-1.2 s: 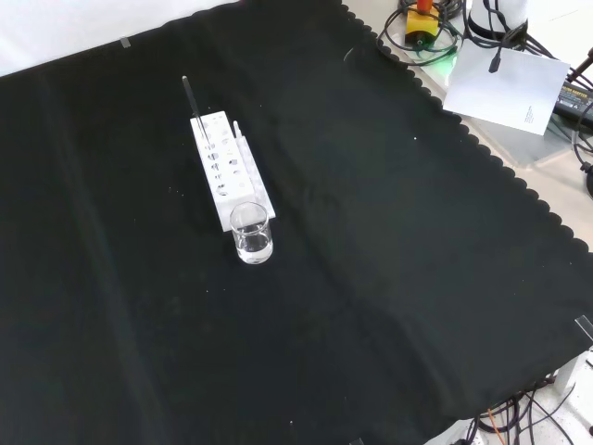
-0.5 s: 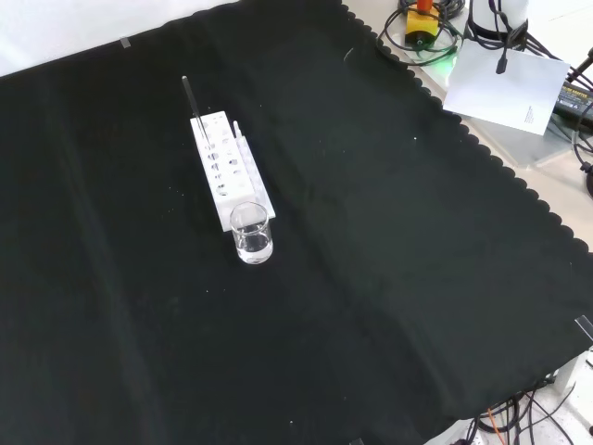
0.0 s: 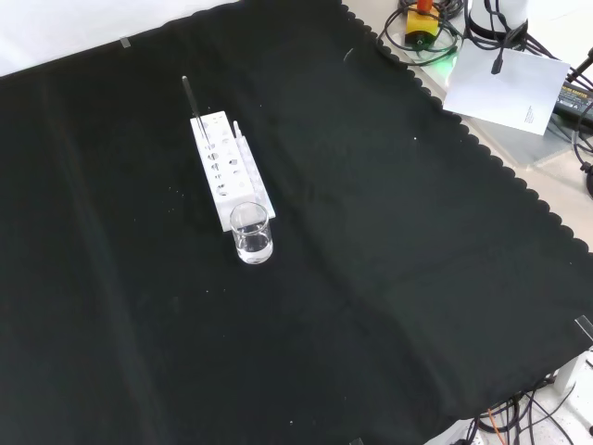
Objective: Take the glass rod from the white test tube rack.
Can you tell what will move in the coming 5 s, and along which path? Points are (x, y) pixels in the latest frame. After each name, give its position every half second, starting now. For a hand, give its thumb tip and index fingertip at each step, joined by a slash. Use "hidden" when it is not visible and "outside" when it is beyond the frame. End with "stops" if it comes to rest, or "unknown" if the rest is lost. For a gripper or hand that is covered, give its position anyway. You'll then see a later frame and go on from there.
white and black robot hand: outside outside outside outside outside (115, 46)/(179, 54) (125, 57)/(186, 61) (138, 70)/(194, 70) (151, 84)/(203, 79) (166, 92)/(204, 86) (180, 99)/(203, 92)

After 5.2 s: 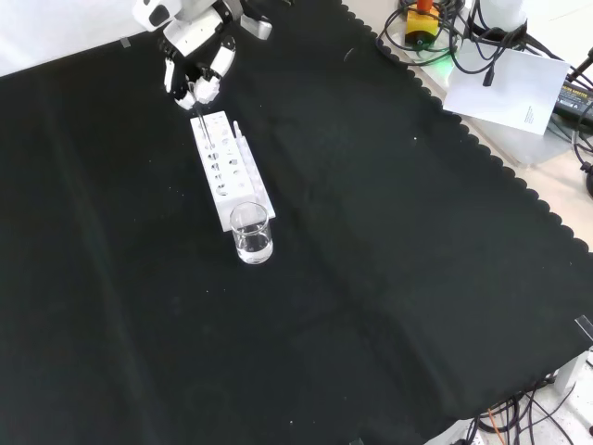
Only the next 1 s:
white and black robot hand: (186, 102)/(203, 95) (194, 104)/(208, 95) (192, 88)/(208, 82)

